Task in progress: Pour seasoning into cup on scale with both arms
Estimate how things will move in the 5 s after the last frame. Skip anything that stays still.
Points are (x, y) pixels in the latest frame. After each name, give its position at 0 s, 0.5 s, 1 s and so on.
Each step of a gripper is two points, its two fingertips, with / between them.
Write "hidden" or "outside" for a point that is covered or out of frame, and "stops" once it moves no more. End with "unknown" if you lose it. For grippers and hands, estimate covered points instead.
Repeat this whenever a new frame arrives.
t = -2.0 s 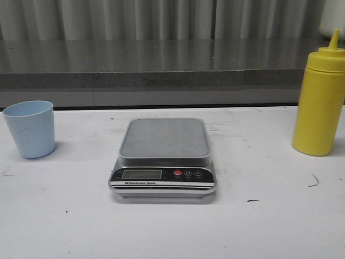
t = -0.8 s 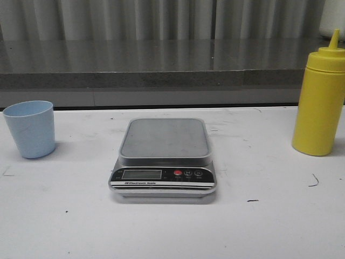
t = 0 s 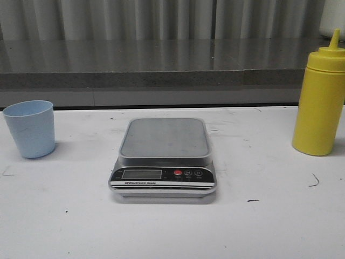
light blue plastic cup: (31, 129) (31, 129) (31, 129) (31, 129) (31, 129) (30, 126) (60, 71) (150, 76) (155, 101) (155, 107) (155, 108)
robot's left gripper: outside outside outside outside/(16, 96) (3, 123)/(25, 122) (13, 120)/(14, 120) (42, 64)/(43, 64) (129, 68)/(131, 68) (139, 95)/(141, 95) (135, 98)/(140, 99) (127, 84)/(148, 85)

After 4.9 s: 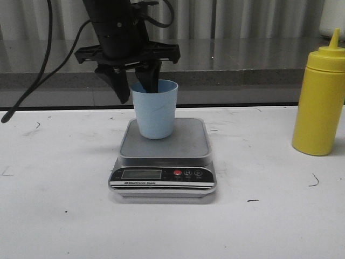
yellow squeeze bottle: (321, 100) (321, 100) (321, 100) (321, 100) (321, 100) (321, 100) (321, 100) (321, 100) (321, 100) (322, 96) (308, 68)
robot's left gripper: (129, 97)/(149, 98) outside outside outside stops
robot's right gripper: outside outside outside outside outside outside (322, 102)/outside (315, 110)/outside (301, 108)/(338, 111) (298, 106)/(327, 108) (289, 88)/(314, 74)

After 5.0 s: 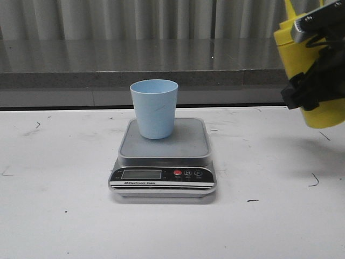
yellow squeeze bottle: (312, 70) (231, 31) (250, 32) (232, 26) (220, 21) (223, 17) (264, 15) (312, 40) (331, 71) (314, 92) (311, 98)
robot's right gripper: (290, 90)/(316, 77) (226, 56)/(238, 33) (255, 54)/(256, 29) (244, 40)/(234, 14) (228, 23)/outside (228, 29)/(220, 1) (255, 37)/(275, 15) (301, 66)/(329, 60) (302, 87)/(327, 85) (287, 110)/(310, 107) (284, 111)/(313, 107)

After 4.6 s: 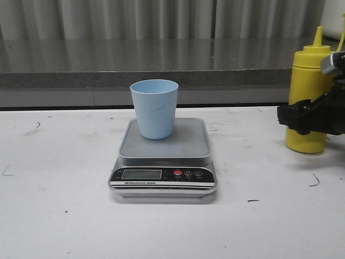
robot's right gripper: (286, 109)/(308, 106) (288, 113)/(318, 109) (326, 108)/outside outside outside stops

